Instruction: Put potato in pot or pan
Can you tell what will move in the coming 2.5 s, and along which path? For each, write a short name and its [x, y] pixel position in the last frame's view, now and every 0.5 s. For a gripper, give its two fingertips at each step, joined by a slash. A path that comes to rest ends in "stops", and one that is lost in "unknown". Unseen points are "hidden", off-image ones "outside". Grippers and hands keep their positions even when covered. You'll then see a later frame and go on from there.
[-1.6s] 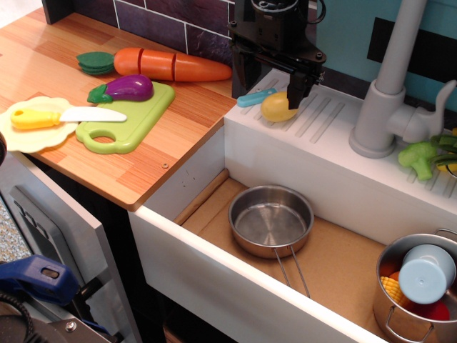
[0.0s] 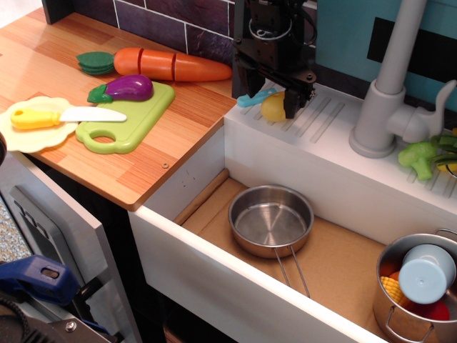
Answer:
yellow toy potato: [279, 106] [278, 107] [274, 111] [276, 145] [277, 178] [278, 205]
black robot gripper: [251, 99]/[290, 119] [257, 111]/[296, 129] [260, 116]/[290, 131] [258, 139]/[293, 151] [255, 162]/[297, 172] [253, 180]/[299, 188]

